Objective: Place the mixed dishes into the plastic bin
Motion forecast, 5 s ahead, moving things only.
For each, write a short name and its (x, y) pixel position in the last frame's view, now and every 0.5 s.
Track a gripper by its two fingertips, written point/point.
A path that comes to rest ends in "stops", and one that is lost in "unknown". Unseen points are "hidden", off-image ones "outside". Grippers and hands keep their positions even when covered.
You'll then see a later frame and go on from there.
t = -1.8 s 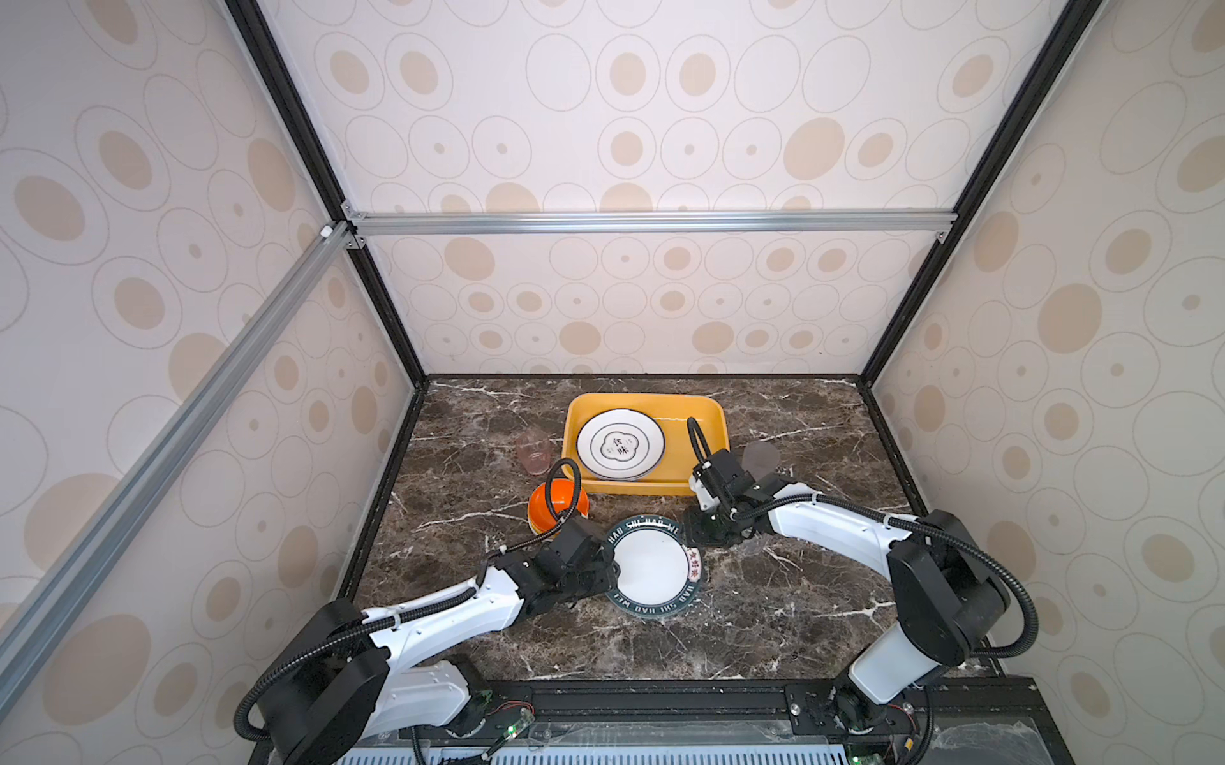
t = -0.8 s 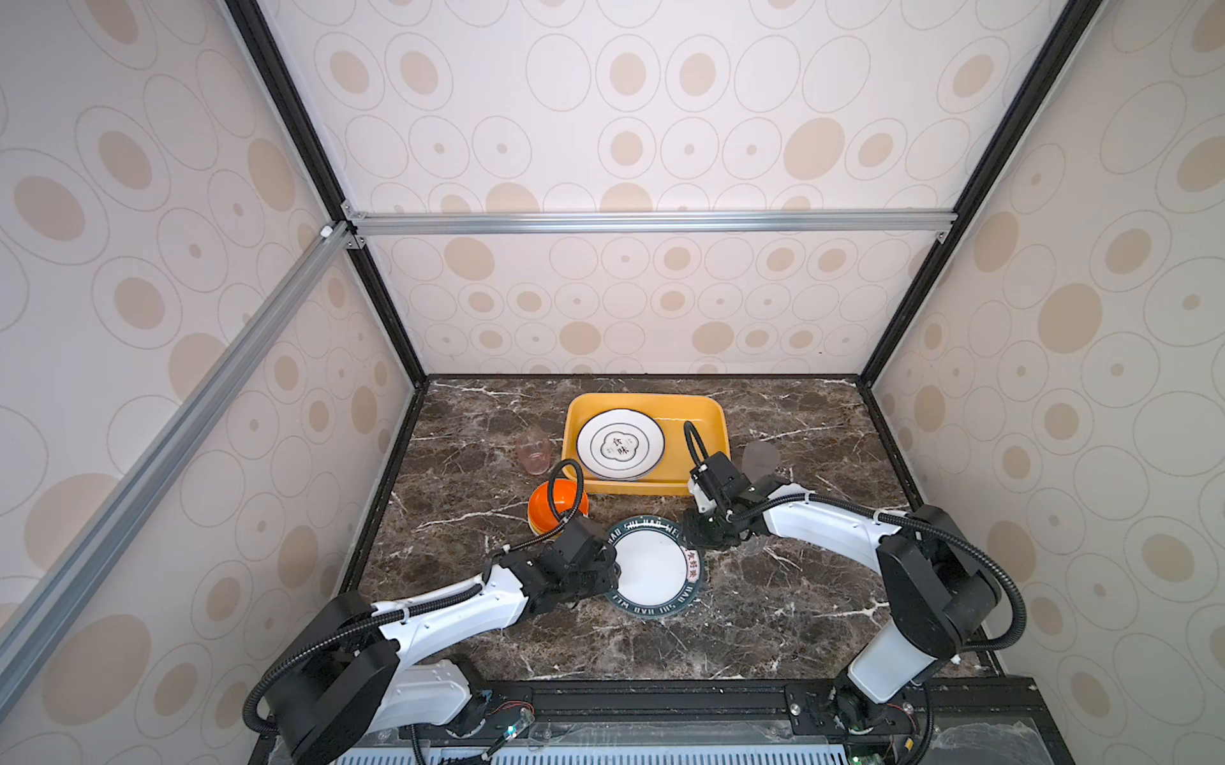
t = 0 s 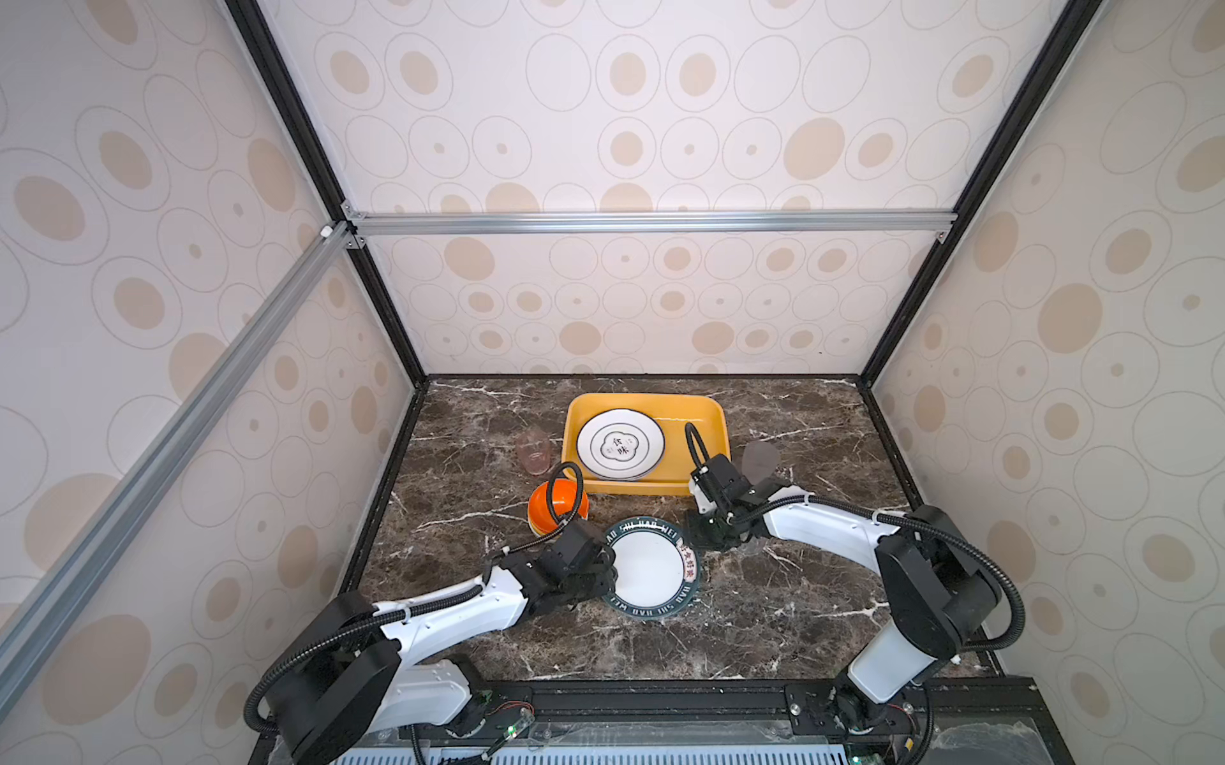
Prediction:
green-rimmed white plate: (647, 568) (646, 568) (646, 568) (644, 568) (642, 567) (640, 564) (638, 566) (637, 549) (640, 519) (648, 505) (655, 496)
robot's left gripper: (596, 581)/(616, 575) (594, 583)/(615, 577) (594, 583)/(614, 576) (592, 584)/(613, 577) (590, 584)/(607, 579) (595, 578)/(601, 575) (599, 572)/(601, 571) (592, 566)/(594, 565) (598, 524)/(600, 523) (607, 511)/(608, 510) (611, 506)/(613, 505)
robot's right gripper: (680, 540)/(687, 540) (681, 539)/(684, 539) (681, 539)/(683, 539) (678, 539)/(680, 539) (676, 541)/(678, 541) (676, 542)/(678, 542) (674, 538)/(683, 539) (684, 514)/(696, 515) (699, 503)/(713, 507) (698, 498)/(710, 504) (697, 495)/(701, 497)

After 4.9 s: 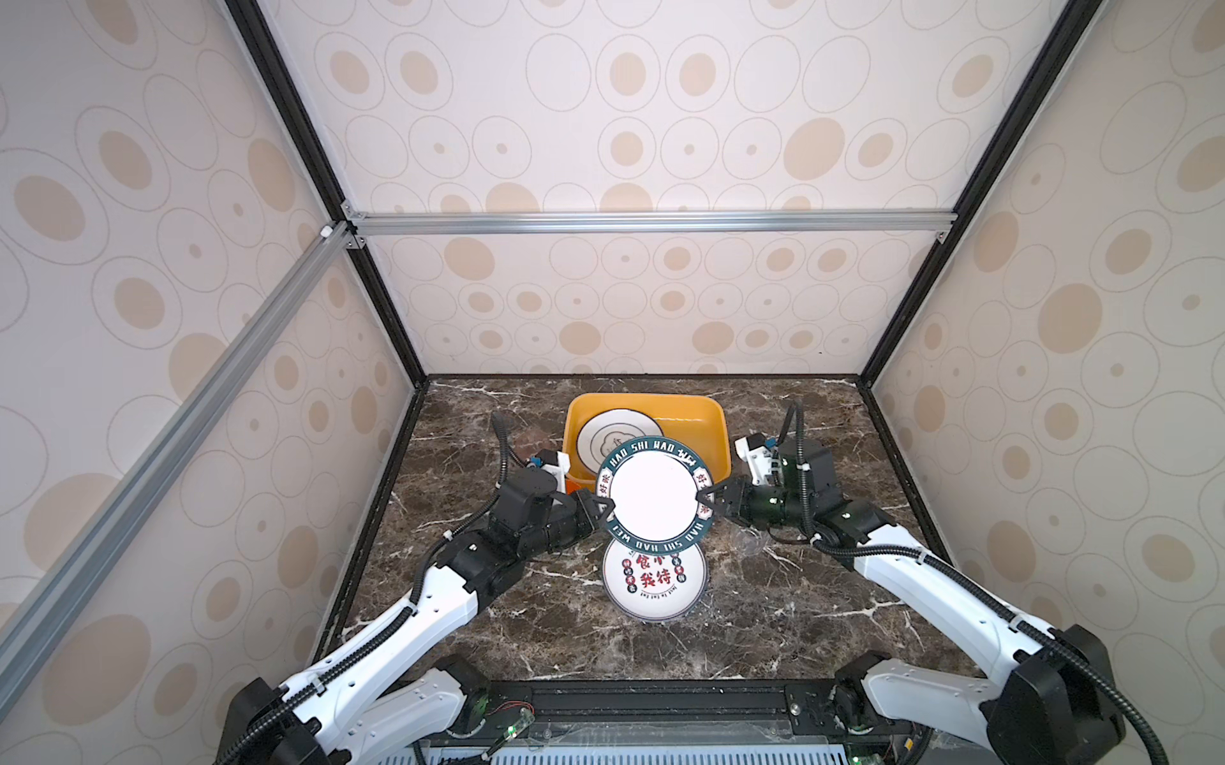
green-rimmed white plate: (655, 495) (655, 497) (655, 490) (650, 461) (647, 443) (644, 441) (640, 440) (639, 440) (635, 440) (631, 441) (624, 443)
robot's left gripper: (611, 506)/(613, 504) (603, 509)/(614, 501) (581, 506)/(601, 491) (578, 507)/(600, 492) (578, 490)/(603, 476) (575, 489)/(601, 475) (575, 496)/(601, 482) (573, 499)/(599, 485) (573, 503)/(598, 488) stops
robot's right gripper: (697, 495)/(702, 498) (699, 496)/(700, 497) (698, 488)/(699, 489) (691, 456)/(693, 457) (683, 441)/(684, 441) (678, 439)/(679, 440) (674, 435)/(675, 435) (673, 437)/(674, 438) stops

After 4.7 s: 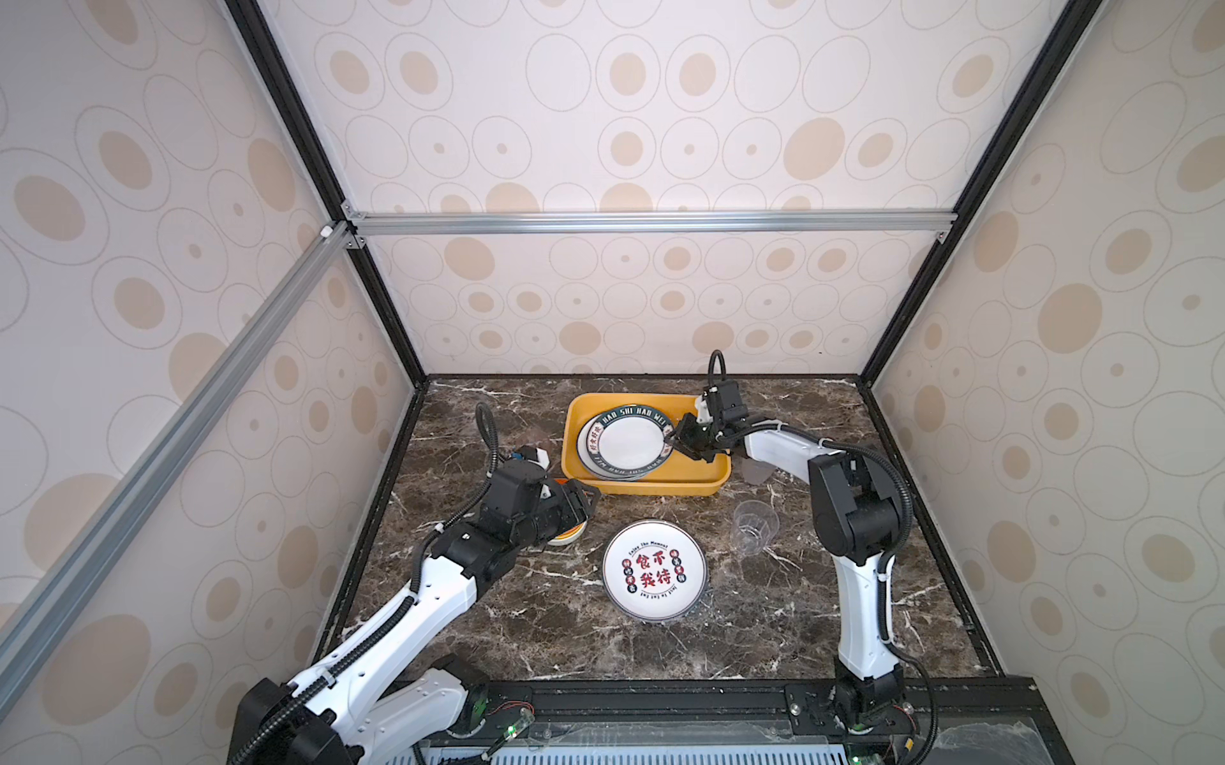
robot's left gripper: (574, 507)/(598, 493) (574, 509)/(598, 494) (575, 509)/(599, 495) (579, 523)/(603, 512) (591, 560)/(613, 553) (591, 572)/(613, 566) (597, 578)/(614, 573) (601, 581)/(616, 577) (608, 584)/(620, 581) stops
robot's right gripper: (664, 436)/(671, 442) (662, 439)/(666, 442) (666, 438)/(675, 443) (684, 462)/(693, 466) (696, 520)/(705, 523) (695, 536)/(709, 539) stops

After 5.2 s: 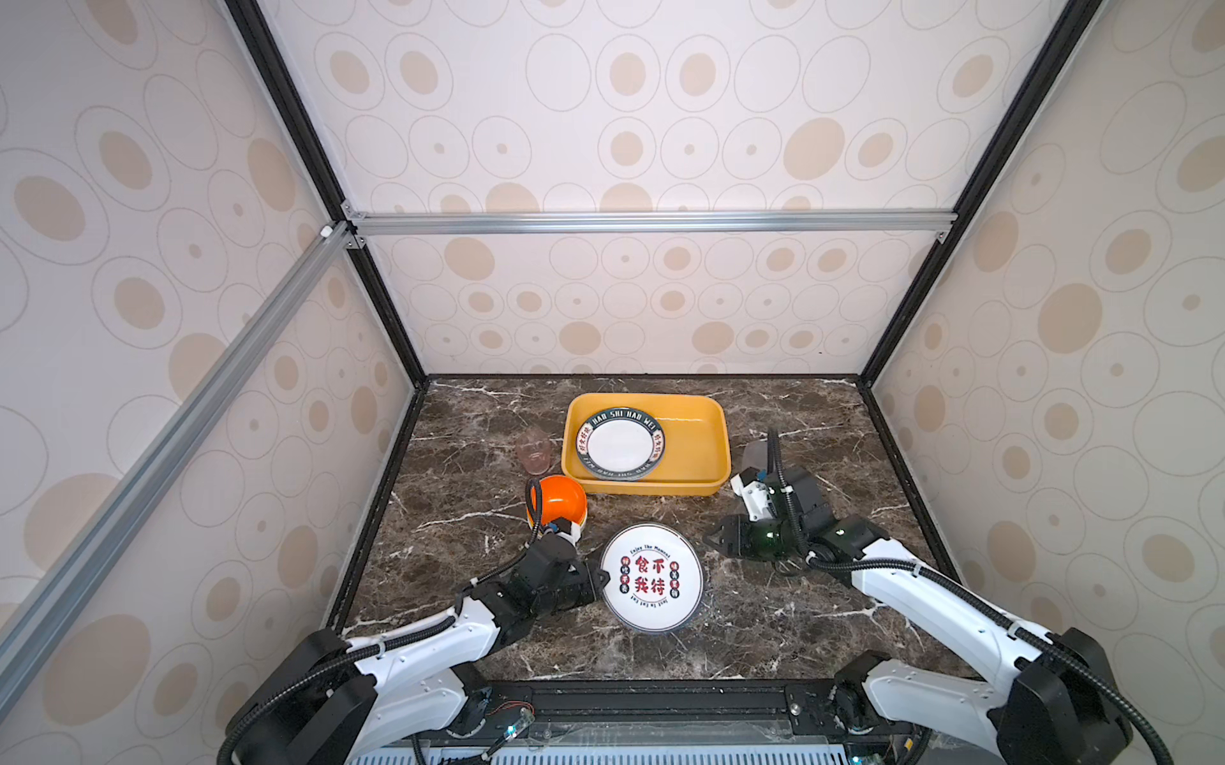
white plate with red characters: (651, 578) (654, 555) (657, 530) (660, 509) (658, 482) (656, 456) (651, 444) (644, 442) stops
robot's left gripper: (606, 578)/(609, 578) (603, 542)/(605, 541) (604, 522)/(605, 521) (610, 516)/(612, 515) (601, 508)/(612, 500) (585, 494)/(603, 483) stops
robot's right gripper: (702, 537)/(717, 540) (700, 528)/(717, 531) (702, 511)/(717, 515) (703, 498)/(707, 500) (706, 492)/(707, 493) (702, 451)/(703, 452) (688, 432)/(689, 432) (679, 432)/(680, 433) (674, 429)/(675, 430) stops

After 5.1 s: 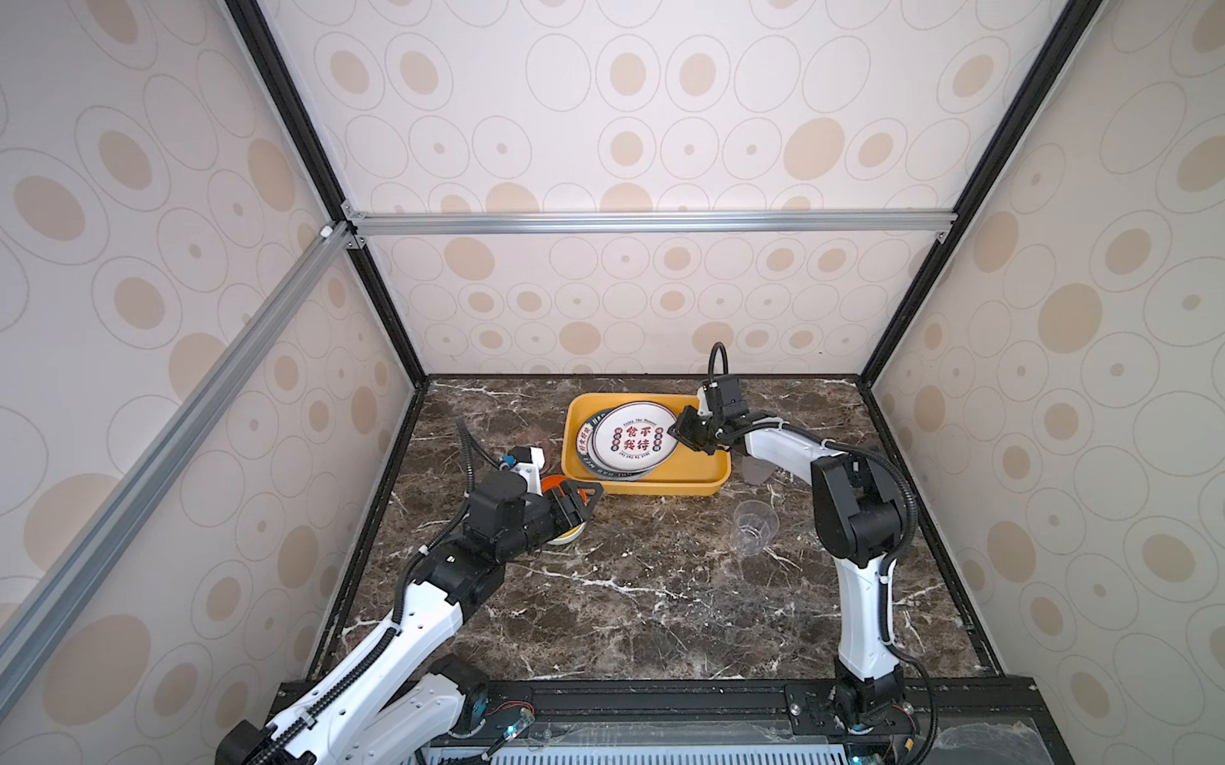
robot's left gripper: (580, 502)/(601, 489) (579, 503)/(600, 490) (579, 505)/(600, 492) (579, 505)/(599, 492) (579, 505)/(600, 491) (559, 497)/(584, 482) (519, 500)/(544, 486) (514, 520)/(534, 507) stops
robot's right gripper: (668, 426)/(673, 430) (668, 430)/(673, 434) (668, 428)/(672, 431) (663, 428)/(668, 432) (666, 435)/(673, 439) (660, 428)/(673, 432) (627, 454)/(641, 455) (588, 473)/(603, 472) (575, 478)/(589, 477) (571, 486)/(580, 486) (571, 488)/(576, 487)

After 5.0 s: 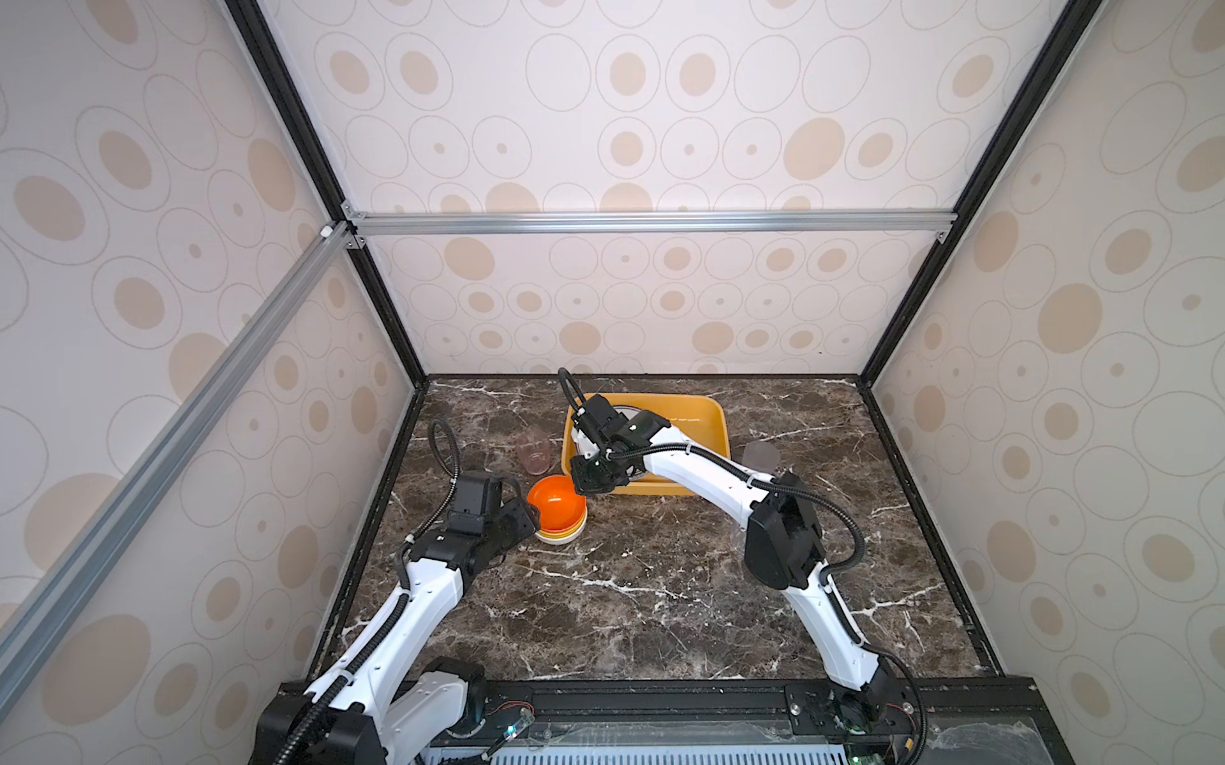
orange bowl: (557, 503) (557, 501) (563, 484) (605, 454) (650, 432) (681, 417) (690, 415) (693, 413) (689, 418) stops
robot's left gripper: (517, 524)/(536, 511) (517, 522)/(536, 509) (513, 509)/(534, 496) (529, 497)/(549, 483) (543, 493)/(562, 479) (548, 499)/(567, 485) (548, 504)/(567, 490) (548, 505)/(566, 490) (548, 506)/(567, 491) (547, 508)/(566, 493) (539, 513)/(559, 498)
robot's right gripper: (571, 488)/(576, 487) (576, 490)/(577, 490) (586, 474)/(587, 474) (628, 445)/(628, 445) (675, 429)/(676, 429) (706, 414)/(707, 414) (714, 414)/(715, 415) (714, 411)/(715, 412) (711, 418)/(712, 418) stops

